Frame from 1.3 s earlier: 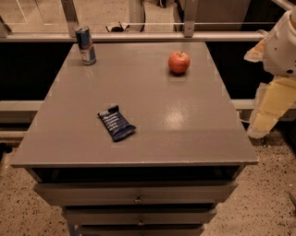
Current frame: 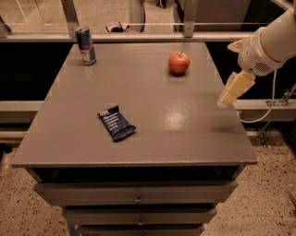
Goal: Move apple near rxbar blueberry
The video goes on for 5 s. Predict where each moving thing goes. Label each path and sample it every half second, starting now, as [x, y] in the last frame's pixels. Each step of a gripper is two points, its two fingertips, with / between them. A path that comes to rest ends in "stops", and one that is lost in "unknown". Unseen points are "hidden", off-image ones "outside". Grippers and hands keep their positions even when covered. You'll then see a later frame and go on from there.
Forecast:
red apple: [179, 62] [179, 62] [179, 62] [179, 62] [179, 62] [177, 62] [175, 62] [173, 63] [166, 65] [146, 73] [136, 83]
robot gripper: [222, 104]/[229, 47] [209, 90]/[221, 40] [194, 76]/[214, 35] [182, 75]/[200, 44] [169, 75]/[187, 53] [168, 74]/[182, 55] [167, 74]/[178, 56] [165, 74]/[175, 57] [158, 76]/[168, 59] [138, 85]/[148, 67] [128, 95]/[137, 77]

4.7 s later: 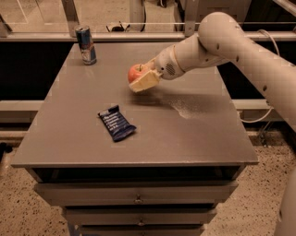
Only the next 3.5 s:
red apple: [140, 76] [134, 85] [129, 92] [127, 98] [126, 100] stops
robot gripper: [132, 88]/[142, 70] [126, 97]/[136, 79] [121, 105]/[131, 85] [118, 111]/[129, 89] [118, 116]/[129, 89] [121, 121]/[134, 84] [132, 115]/[146, 73] [142, 109]/[158, 62]

